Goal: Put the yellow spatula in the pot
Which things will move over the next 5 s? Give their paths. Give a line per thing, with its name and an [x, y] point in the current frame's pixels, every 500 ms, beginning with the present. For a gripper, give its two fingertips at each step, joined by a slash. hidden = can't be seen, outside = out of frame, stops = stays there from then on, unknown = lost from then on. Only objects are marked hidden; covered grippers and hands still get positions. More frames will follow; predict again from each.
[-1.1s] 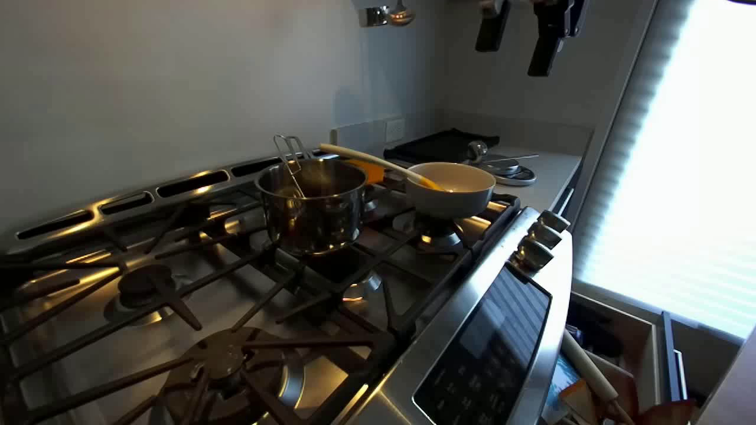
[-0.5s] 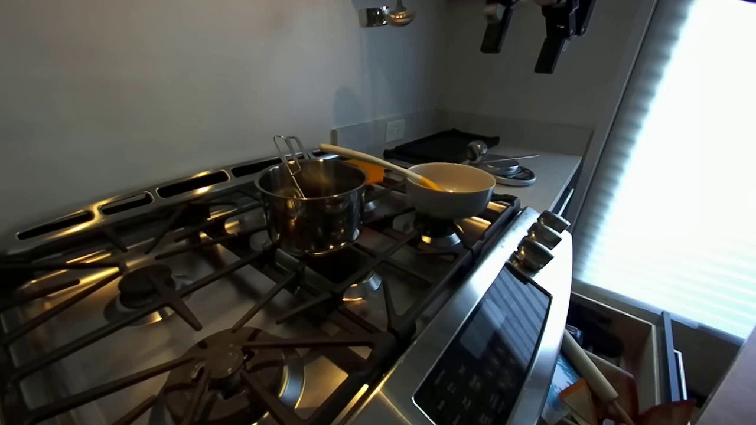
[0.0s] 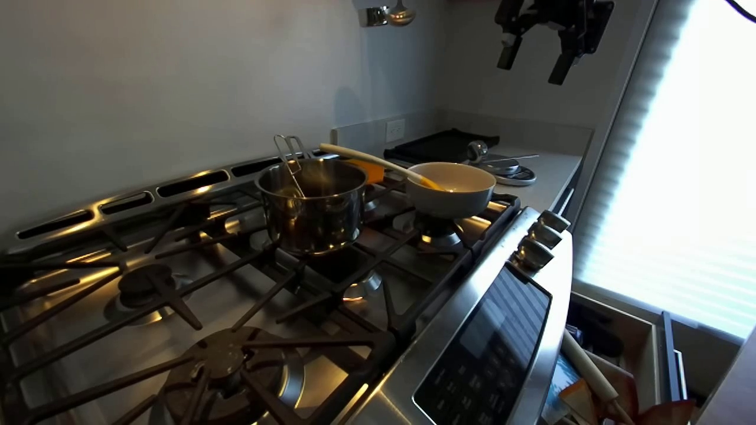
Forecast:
yellow spatula with wooden handle: [389, 166] [389, 166] [389, 166] [389, 166] [389, 166] [389, 166] [389, 166] [387, 163] [375, 139] [343, 78] [306, 58]
gripper: [552, 85]/[506, 72] [536, 87]/[505, 85] [532, 85]/[503, 84] [489, 116]/[479, 122] [432, 127]/[427, 138] [415, 132]/[412, 143] [394, 156]/[394, 167] [389, 169]/[390, 173] [381, 151]/[382, 154] [345, 72]/[346, 76] [329, 64]/[330, 68]

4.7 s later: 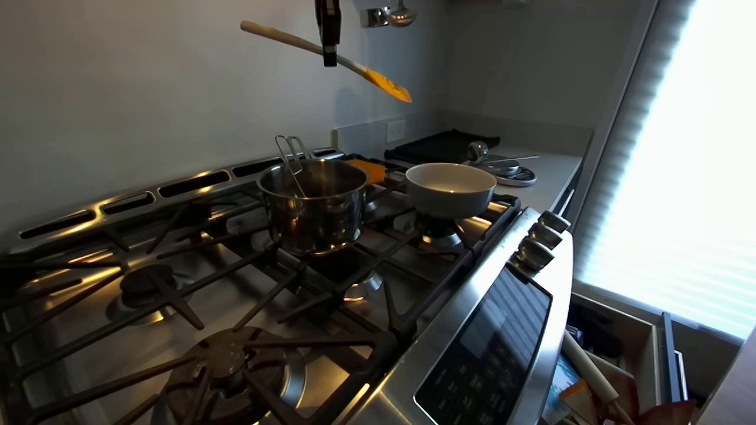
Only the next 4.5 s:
yellow spatula with wooden handle: [332, 58] [293, 59] [253, 60] [221, 60] [215, 59] [223, 88] [233, 121] [236, 149] [239, 170] [239, 170]
gripper: [329, 60]/[331, 64] [302, 61]/[303, 65] [230, 64]/[231, 69] [230, 69]/[232, 73] [220, 68]/[219, 71] [224, 94]/[220, 98] [228, 121]/[224, 124] [239, 114]/[223, 127] [281, 78]/[257, 99] [328, 87]/[287, 111]

